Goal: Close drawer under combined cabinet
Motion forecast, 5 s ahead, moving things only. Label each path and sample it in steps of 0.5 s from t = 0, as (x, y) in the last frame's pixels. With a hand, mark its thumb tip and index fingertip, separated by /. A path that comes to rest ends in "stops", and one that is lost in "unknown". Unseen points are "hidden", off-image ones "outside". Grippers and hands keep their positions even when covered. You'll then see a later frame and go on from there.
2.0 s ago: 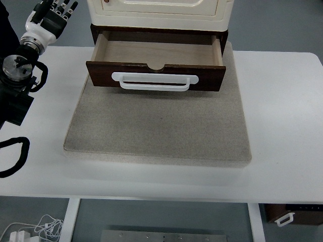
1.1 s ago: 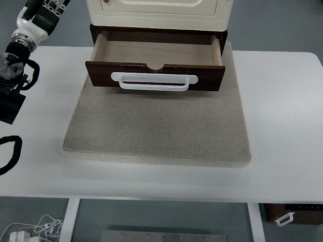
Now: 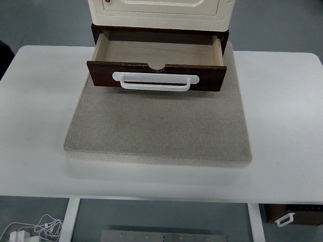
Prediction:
dark wooden drawer with white handle: (156, 63) (156, 63) (156, 63) (156, 63) (156, 63) (156, 63) (156, 63) (156, 62) (156, 61) (157, 56) (158, 52)
black and white robot hand: outside outside outside outside outside (180, 144)/(221, 105) (163, 153)/(199, 120) (148, 149)/(178, 120) (160, 136)/(185, 107) (154, 124)/(176, 96) (152, 113)/(170, 85)

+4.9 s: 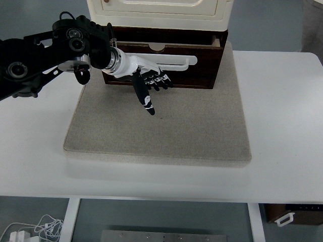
black and white robot hand: (153, 114)/(172, 86) (147, 105)/(163, 79) (144, 98)/(158, 71) (152, 97)/(170, 67) (180, 52)/(200, 17) outside outside outside outside outside outside

